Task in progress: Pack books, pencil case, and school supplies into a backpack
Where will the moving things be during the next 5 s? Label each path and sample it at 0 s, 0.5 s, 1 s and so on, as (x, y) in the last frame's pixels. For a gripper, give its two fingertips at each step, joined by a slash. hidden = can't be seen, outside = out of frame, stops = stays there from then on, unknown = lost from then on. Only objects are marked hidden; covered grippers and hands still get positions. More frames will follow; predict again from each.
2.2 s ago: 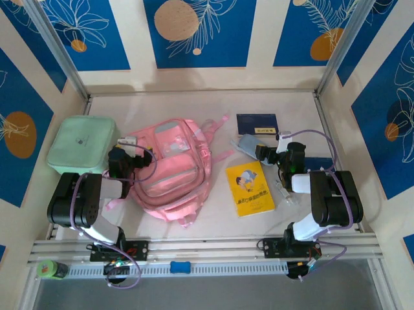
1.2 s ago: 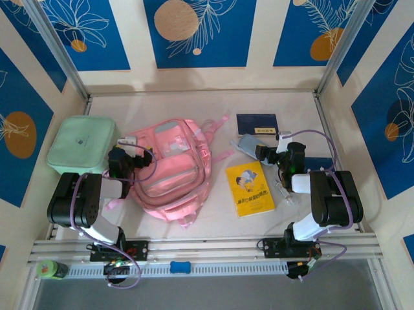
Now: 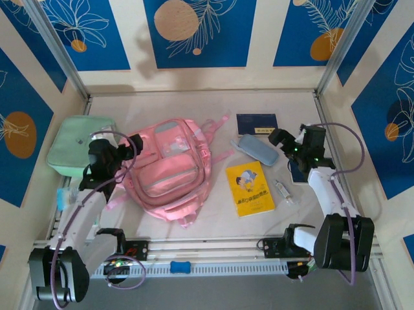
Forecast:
pink backpack: (167, 168) (167, 168) (167, 168) (167, 168) (175, 163) (181, 159) (182, 158) (183, 154) (183, 146) (182, 139) (179, 138)
left gripper: (139, 138)/(141, 142) (146, 158)/(148, 161) (157, 177)/(160, 183) (151, 184)/(155, 191) (159, 167)/(163, 174) (165, 159)/(168, 166) (165, 166)/(168, 172) (166, 168)/(169, 174) (168, 166)/(170, 171) (169, 163)/(171, 167) (164, 150)/(167, 159)
right gripper: (272, 134)/(270, 138) (226, 153)/(225, 158) (203, 161)/(215, 171) (206, 163)/(206, 169) (207, 166)/(206, 171) (208, 164)/(208, 169) (212, 157)/(211, 161) (213, 150)/(213, 154) (213, 144)/(213, 148) (213, 138)/(213, 141) (212, 142)/(212, 145)

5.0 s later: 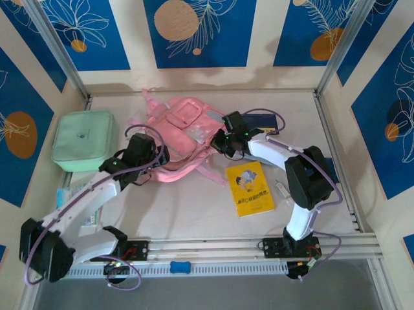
left gripper: (164, 150)/(167, 159) (203, 176)/(203, 186) (211, 169)/(212, 179) (211, 161)/(214, 169) (211, 156)/(215, 163) (212, 154)/(215, 158) (211, 154)/(213, 158) (208, 155)/(210, 158) (196, 160)/(198, 163) (190, 163)/(192, 165) (191, 162)/(193, 164)
right gripper: (212, 142)/(212, 145) (210, 143)/(210, 146) (210, 143)/(210, 146) (210, 142)/(210, 145) (211, 141)/(211, 144) (211, 140)/(211, 143) (211, 139)/(211, 143) (211, 138)/(211, 142) (211, 136)/(212, 139) (211, 137)/(216, 143) (206, 148)/(213, 159)

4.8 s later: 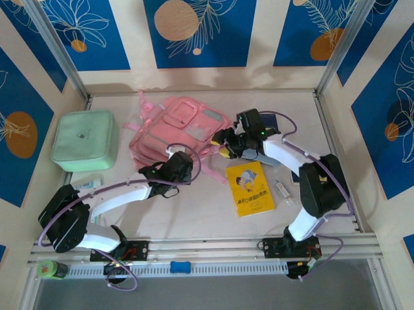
dark blue notebook: (257, 124) (257, 124) (257, 124) (257, 124) (257, 124) (257, 124) (258, 123) (263, 115) (265, 111) stops
left gripper: (191, 162)/(193, 165) (191, 161)/(193, 164) (186, 164)/(188, 166) (181, 166)/(183, 168) (183, 165)/(185, 168) (180, 167)/(182, 169) (178, 167)/(180, 170) (180, 163)/(183, 169) (184, 159)/(187, 168) (191, 157)/(192, 164) (190, 158)/(191, 161)
right gripper: (211, 142)/(220, 152) (198, 156)/(203, 169) (204, 148)/(205, 151) (209, 140)/(213, 145) (204, 145)/(212, 154) (194, 155)/(198, 160) (188, 161)/(189, 164) (197, 155)/(198, 158) (202, 152)/(203, 155) stops

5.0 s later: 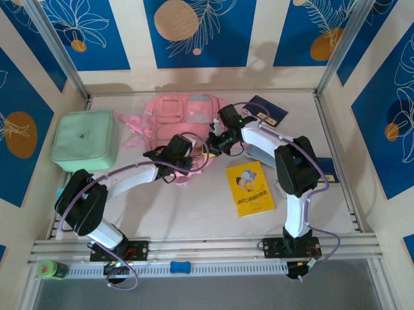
left gripper: (190, 158)/(191, 161) (189, 158)/(190, 160) (191, 154)/(192, 157) (193, 151)/(195, 153) (192, 149)/(193, 152) (186, 151)/(187, 154) (180, 152)/(181, 156) (181, 151)/(182, 155) (188, 148)/(188, 152) (194, 145)/(194, 150) (194, 145)/(194, 148)
right gripper: (202, 152)/(203, 155) (204, 150)/(204, 153) (205, 146)/(206, 150) (206, 143)/(207, 146) (208, 140)/(208, 143) (209, 139)/(210, 142) stops

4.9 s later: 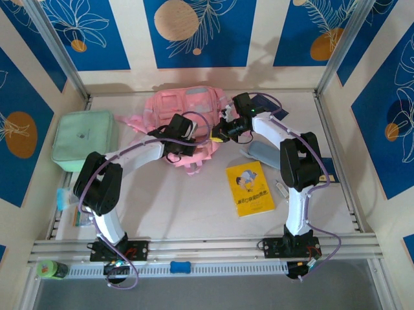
left gripper: (195, 145)/(195, 148) (190, 146)/(191, 149) (185, 150)/(186, 153) (182, 151)/(182, 153) (176, 149)/(177, 155) (172, 153)/(173, 160) (177, 165)/(176, 174) (187, 162)/(185, 171) (198, 156)/(195, 163) (202, 154)/(200, 159) (200, 154)/(199, 157)
right gripper: (210, 136)/(211, 139) (209, 136)/(210, 139) (207, 136)/(212, 141) (199, 141)/(205, 154) (191, 144)/(198, 158) (191, 150)/(195, 155) (204, 150)/(205, 152) (207, 148)/(208, 151) stops

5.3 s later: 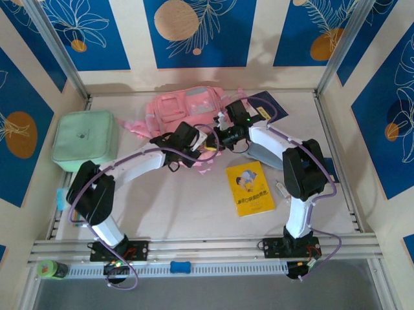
pink backpack: (186, 125) (187, 125) (188, 125) (188, 127) (188, 128) (188, 128) (187, 130) (186, 139) (186, 148) (182, 150) (182, 150)
left gripper: (198, 154)/(197, 156) (188, 154)/(187, 156) (179, 154)/(179, 156) (177, 152)/(176, 154) (177, 152)/(176, 154) (176, 152)/(176, 154) (171, 153)/(170, 156) (159, 154)/(159, 157) (148, 152)/(149, 156) (151, 149)/(152, 156) (197, 169)/(197, 178)
right gripper: (205, 145)/(206, 149) (206, 144)/(206, 147) (208, 143)/(209, 147) (201, 149)/(203, 154) (186, 151)/(188, 158) (180, 158)/(184, 164) (178, 160)/(180, 163) (177, 167)/(179, 170) (173, 180)/(176, 183) (176, 182)/(180, 188) (232, 163)/(232, 170)

